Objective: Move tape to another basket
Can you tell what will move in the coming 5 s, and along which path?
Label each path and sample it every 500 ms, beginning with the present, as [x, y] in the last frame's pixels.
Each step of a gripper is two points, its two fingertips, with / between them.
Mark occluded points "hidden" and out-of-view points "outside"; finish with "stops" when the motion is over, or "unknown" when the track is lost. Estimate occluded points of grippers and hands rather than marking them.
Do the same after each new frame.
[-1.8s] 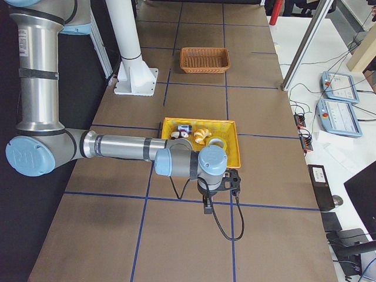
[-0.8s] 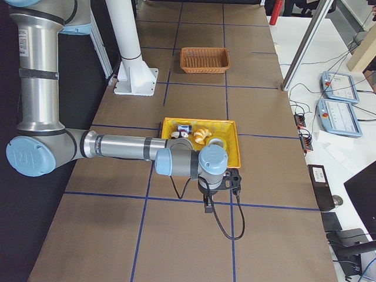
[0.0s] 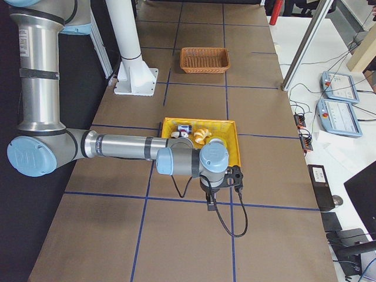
yellow tape roll: [216, 146] hidden hidden [216, 146] [216, 146] [216, 146] [217, 146] [220, 145] [222, 145] [229, 133] [229, 113]
left gripper: [211, 210]/[211, 206] [225, 197]/[225, 193] [224, 180]/[223, 176] [220, 164]/[220, 159] [219, 159]/[219, 153] [219, 161]/[219, 155] [219, 161]/[219, 155] [221, 158]/[221, 153] [222, 154]/[222, 151] [227, 144]/[228, 140] [227, 123]/[228, 120]

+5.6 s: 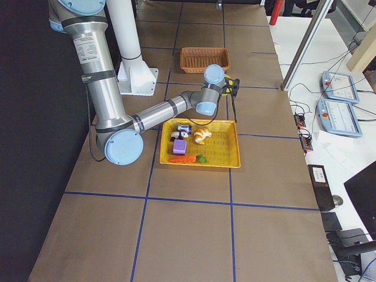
yellow tape roll: [224, 85] [211, 68] [198, 51] [187, 40] [177, 30] [175, 27] [174, 26] [174, 25] [175, 25] stops
left gripper: [224, 92]/[224, 89] [210, 73]/[210, 70] [196, 54]/[196, 51] [185, 43]/[186, 40] [176, 35]/[176, 32] [174, 33]/[174, 29] [174, 32]/[174, 28] [173, 31]/[173, 27] stops
right gripper: [218, 9]/[221, 9] [210, 13]/[213, 12] [203, 16]/[205, 15] [196, 17]/[197, 15] [188, 18]/[190, 15] [182, 19]/[183, 15] stops

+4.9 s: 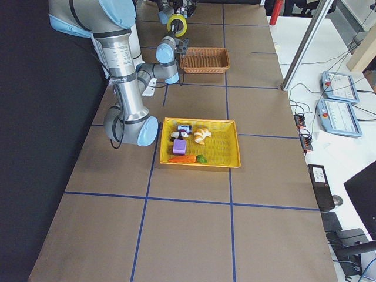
yellow tape roll: [177, 25] [180, 23] [182, 21] [184, 19] hidden hidden hidden hidden hidden hidden hidden
left gripper: [173, 30]/[173, 25] [176, 30]/[176, 24] [178, 30]/[178, 24] [182, 34]/[182, 28] [195, 57]/[195, 52] [209, 80]/[208, 76] [221, 102]/[221, 99] [226, 106]/[226, 103] [227, 108]/[227, 105] [228, 119]/[228, 115] [225, 144]/[225, 141]
right gripper: [180, 17]/[180, 14] [183, 16]/[183, 12] [186, 15]/[187, 11] [189, 16]/[190, 13] [194, 27]/[194, 24] [199, 39]/[199, 35] [203, 49]/[203, 47] [204, 55]/[204, 52] [205, 52]/[205, 49] [206, 50]/[206, 46] outside

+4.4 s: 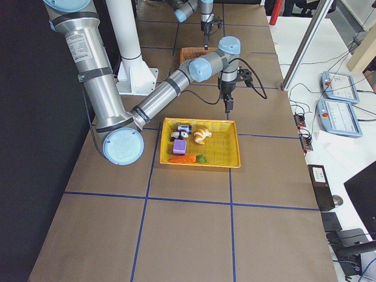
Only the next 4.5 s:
left gripper: [229, 112]/[229, 109] [225, 138]/[226, 134] [222, 163]/[223, 159] [219, 177]/[220, 174] [215, 188]/[216, 184] [213, 197]/[213, 193] [212, 201]/[212, 196] [211, 204]/[211, 200] stops

